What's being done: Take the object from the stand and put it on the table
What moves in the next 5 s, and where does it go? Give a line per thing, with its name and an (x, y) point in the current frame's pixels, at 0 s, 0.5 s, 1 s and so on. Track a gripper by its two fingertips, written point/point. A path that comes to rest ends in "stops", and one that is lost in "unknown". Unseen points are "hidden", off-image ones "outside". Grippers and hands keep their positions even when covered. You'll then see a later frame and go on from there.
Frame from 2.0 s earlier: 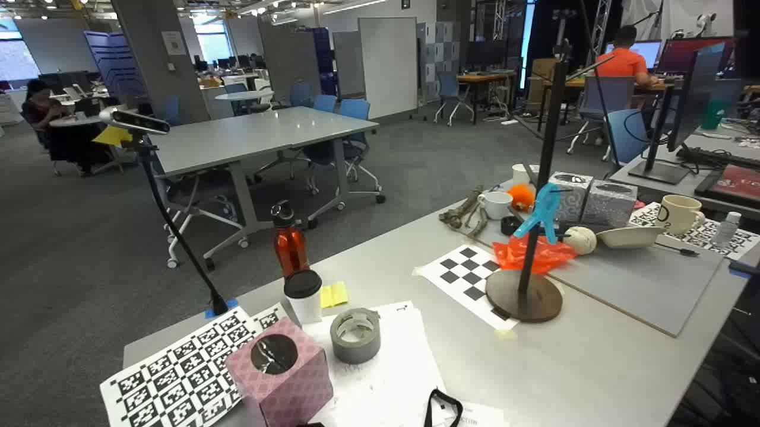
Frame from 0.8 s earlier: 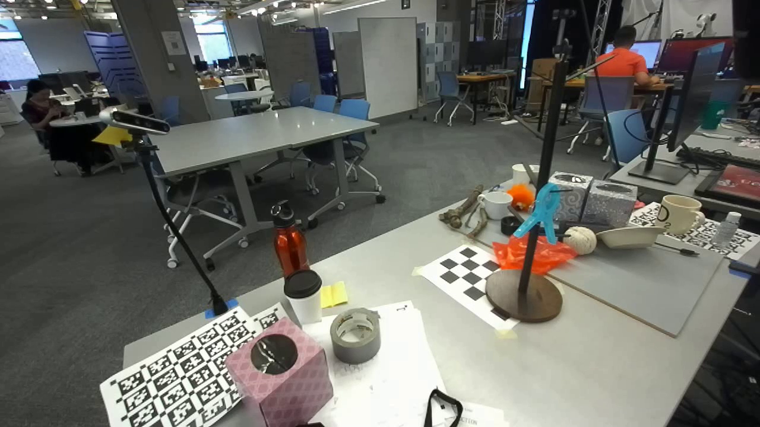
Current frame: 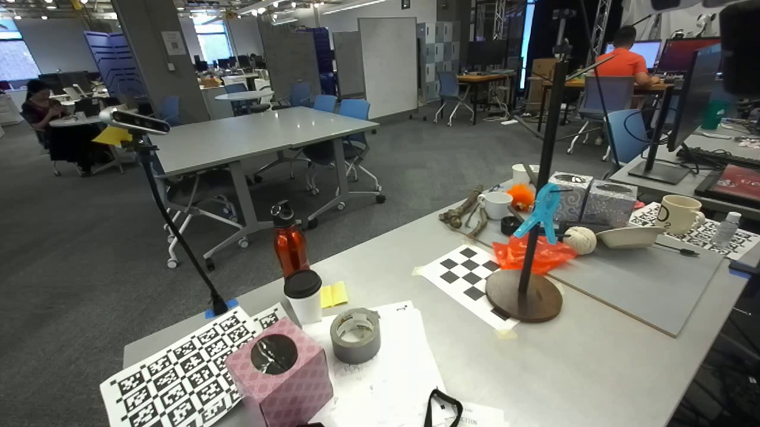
gripper: outside outside/(751, 279) (750, 204)/(722, 253) (739, 190)/(706, 234) (717, 193)/(680, 234) (663, 210)/(617, 239) (640, 215)/(592, 237) (640, 218)/(591, 238) (638, 220)/(588, 239) (633, 222)/(584, 241) (609, 223)/(562, 240)

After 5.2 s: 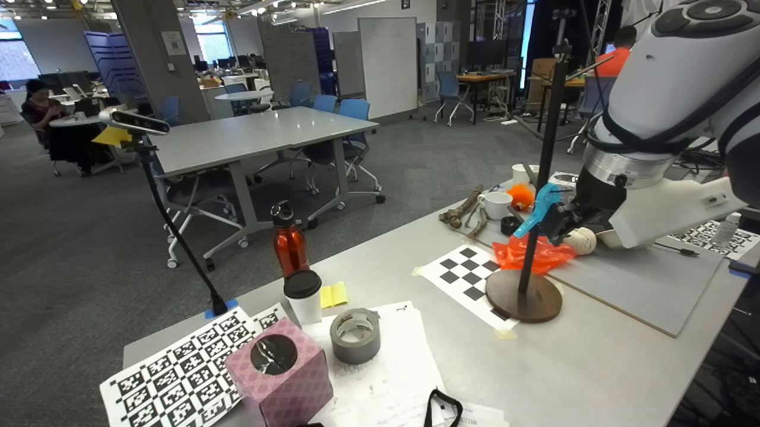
gripper: (602, 224)/(555, 240) (578, 227)/(532, 240) (568, 224)/(523, 235) (574, 226)/(528, 236) (572, 221)/(528, 231) (571, 219)/(526, 229) (568, 219)/(524, 229) (562, 218)/(518, 227) (562, 217)/(518, 226) (562, 219)/(520, 228) (551, 223)/(529, 229)

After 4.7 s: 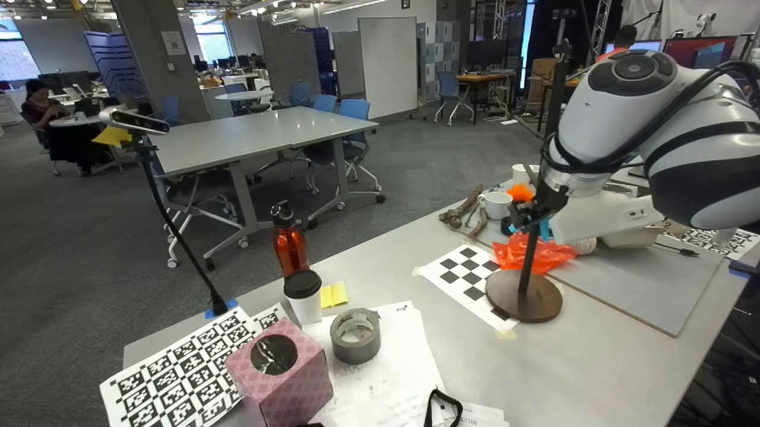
blue spring clamp: (536, 210) (533, 211) (534, 210) (533, 209) (540, 211) (546, 213) (553, 215) (555, 212) stops
gripper: (558, 220)/(523, 229) (547, 225)/(534, 229) (563, 219)/(529, 228) (559, 219)/(534, 227) (548, 223)/(543, 225) (550, 225)/(545, 227) (566, 233)/(560, 235) (570, 228)/(564, 229) stops

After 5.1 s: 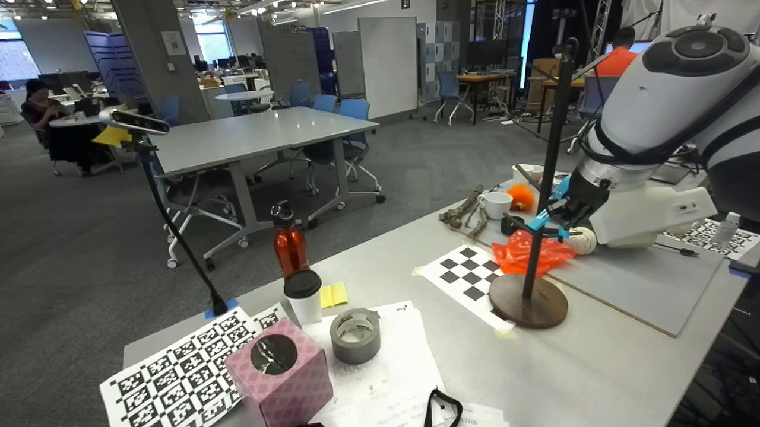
blue spring clamp: (556, 208) (558, 209) (561, 210) (566, 211) (571, 212) (575, 211) (580, 210) (583, 211) (586, 211) (590, 216) (593, 222)
gripper: (570, 223)/(564, 224) (573, 225)/(567, 227) (575, 227)/(569, 229) (580, 228)/(574, 229) (586, 230)/(580, 231) (590, 228)/(584, 229) (594, 228)/(589, 230) (598, 229)/(592, 231) (599, 229)/(593, 231) (604, 235)/(598, 237) (607, 240)/(601, 242)

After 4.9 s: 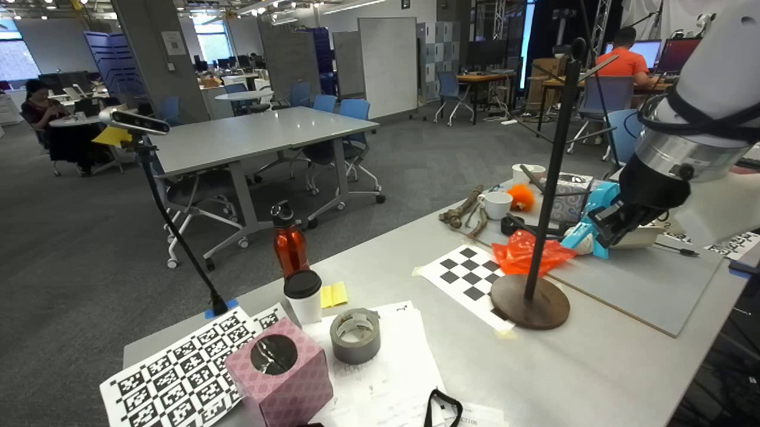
blue spring clamp: (594, 219) (587, 236) (587, 245) (571, 254) (553, 271) (550, 293) (540, 310) (526, 323) (510, 335) (504, 345) (503, 345)
gripper: (608, 239)/(602, 241) (603, 256)/(597, 258) (611, 263)/(605, 265) (592, 269)/(586, 270) (575, 285)/(569, 286) (572, 306)/(566, 308) (564, 323)/(558, 325) (545, 342)/(539, 344) (529, 347)/(524, 349) (528, 345)/(509, 352) (539, 338)/(499, 352)

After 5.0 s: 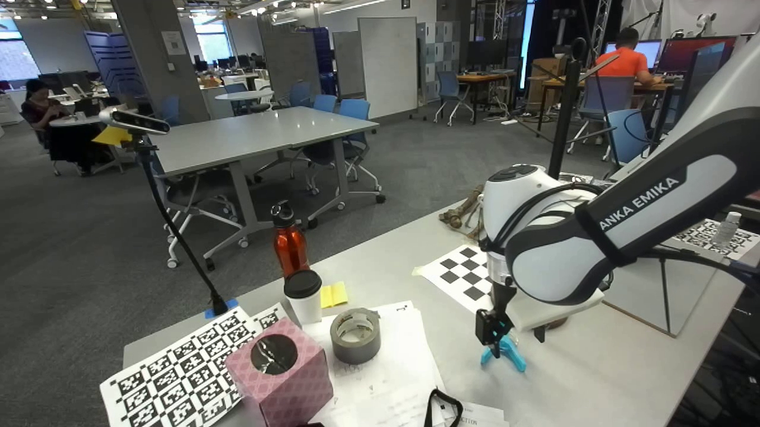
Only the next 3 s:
gripper: (539, 338)/(499, 352) (545, 325)/(504, 339) (556, 313)/(513, 327) (575, 307)/(529, 321) (607, 286)/(557, 300) (637, 256)/(586, 270) (660, 236)/(609, 249)

